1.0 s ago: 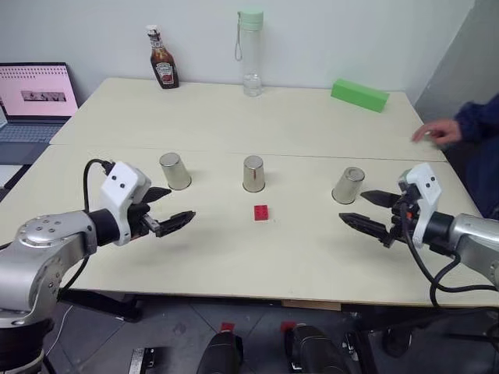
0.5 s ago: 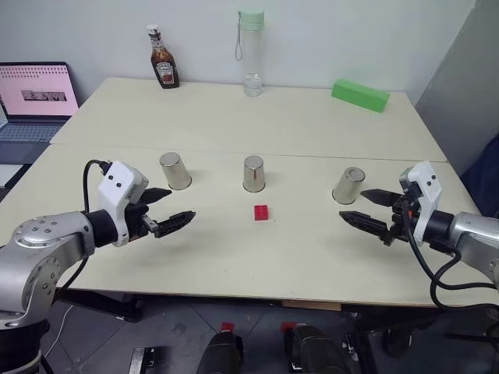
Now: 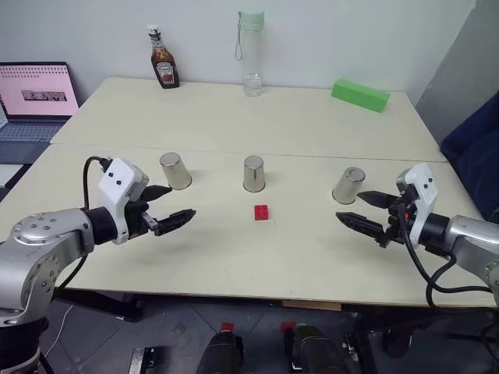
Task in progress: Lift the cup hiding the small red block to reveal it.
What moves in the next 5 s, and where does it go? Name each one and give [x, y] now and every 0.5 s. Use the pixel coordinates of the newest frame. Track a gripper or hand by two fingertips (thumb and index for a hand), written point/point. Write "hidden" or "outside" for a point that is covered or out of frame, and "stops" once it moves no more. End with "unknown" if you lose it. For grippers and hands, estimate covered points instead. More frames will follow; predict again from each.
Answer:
steel cup: [253, 174] [253, 174] [255, 184] [260, 208] [262, 174] [304, 166] [318, 173] [332, 181] [343, 187] stops
steel cup: [348, 185] [348, 185] [348, 185] [348, 185] [348, 185] [289, 189] [278, 186] [266, 184] [257, 182] stops
left gripper: [172, 189]/[196, 211] [174, 189]/[197, 211] [176, 186]/[199, 209] [177, 187]/[200, 210] [177, 187]/[200, 210] [179, 188]/[201, 210] [199, 186]/[220, 212] [220, 185]/[239, 213] [249, 192]/[266, 224] [256, 192]/[272, 224] [263, 192]/[278, 224]
right gripper: [356, 194]/[335, 213] [356, 194]/[334, 213] [356, 194]/[334, 213] [356, 194]/[334, 213] [356, 194]/[334, 213] [356, 194]/[335, 213] [357, 195]/[335, 212] [359, 197]/[335, 211] [362, 199]/[334, 207] [358, 193]/[333, 199] [355, 186]/[331, 190]
hand on the left: outside [457, 148]/[450, 141] [285, 175]/[258, 169] [274, 217]/[246, 215] [274, 185]/[250, 183] [313, 176]/[290, 168] [353, 163]/[335, 154] [393, 149]/[379, 141] [455, 143]/[443, 133] outside outside
hand on the right: outside outside outside outside [409, 179]/[402, 196] [299, 188]/[278, 200] outside outside outside outside outside

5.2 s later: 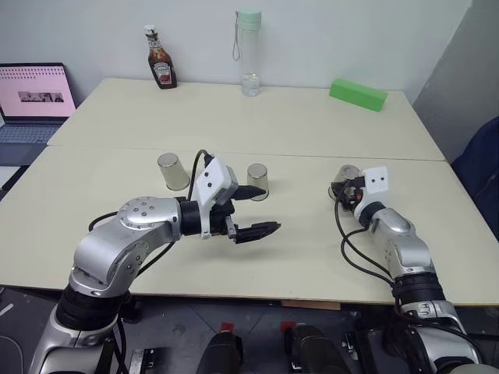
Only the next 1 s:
steel cup: [343, 184] [350, 195] [353, 206]
left gripper: [266, 192]/[281, 224] [262, 194]/[277, 227] [256, 196]/[270, 229]
right gripper: [353, 184]/[331, 187] [360, 194]/[335, 197] [369, 206]/[342, 215]

